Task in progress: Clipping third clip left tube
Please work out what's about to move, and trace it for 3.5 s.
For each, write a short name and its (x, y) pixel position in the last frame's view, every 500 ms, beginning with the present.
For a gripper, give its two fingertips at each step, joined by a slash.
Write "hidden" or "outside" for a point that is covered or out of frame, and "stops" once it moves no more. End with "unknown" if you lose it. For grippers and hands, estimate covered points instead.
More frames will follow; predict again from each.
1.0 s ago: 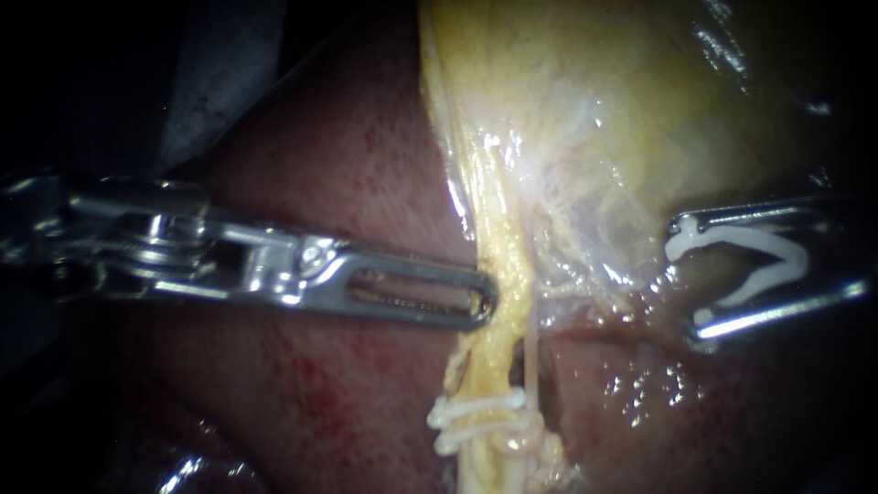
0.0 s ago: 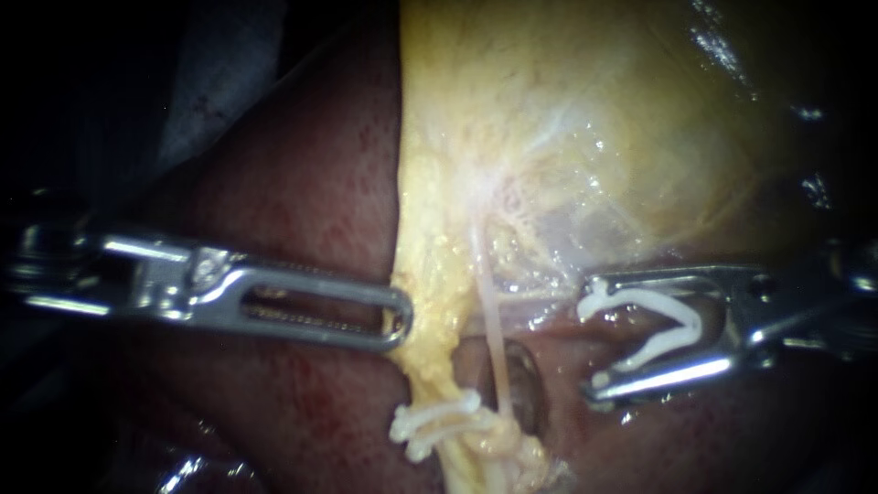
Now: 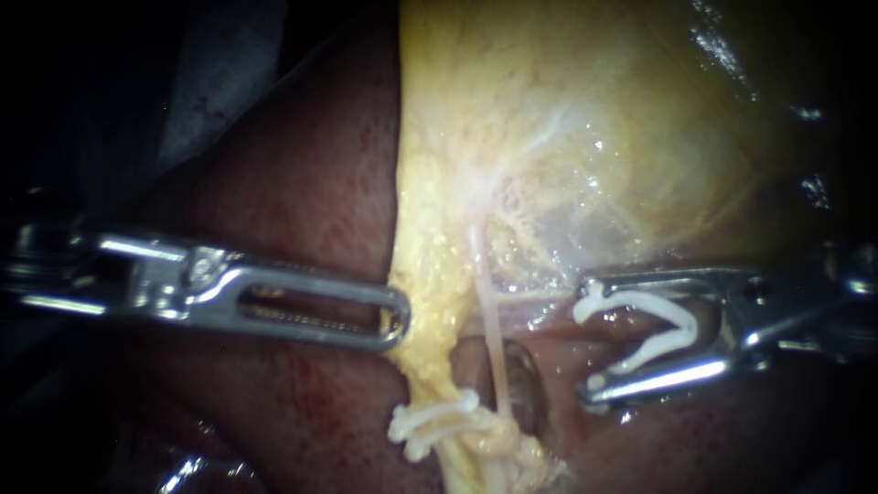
white surgical clip: (638, 338) (566, 369) (518, 378) (476, 384) (439, 390) (417, 392) stops
right gripper: (578, 285)/(579, 398) (513, 323)/(507, 424) (470, 332)/(460, 431) (433, 342)/(417, 443) (395, 356)/(382, 448) (373, 361)/(359, 445) (373, 359)/(359, 436) (370, 361)/(358, 432)

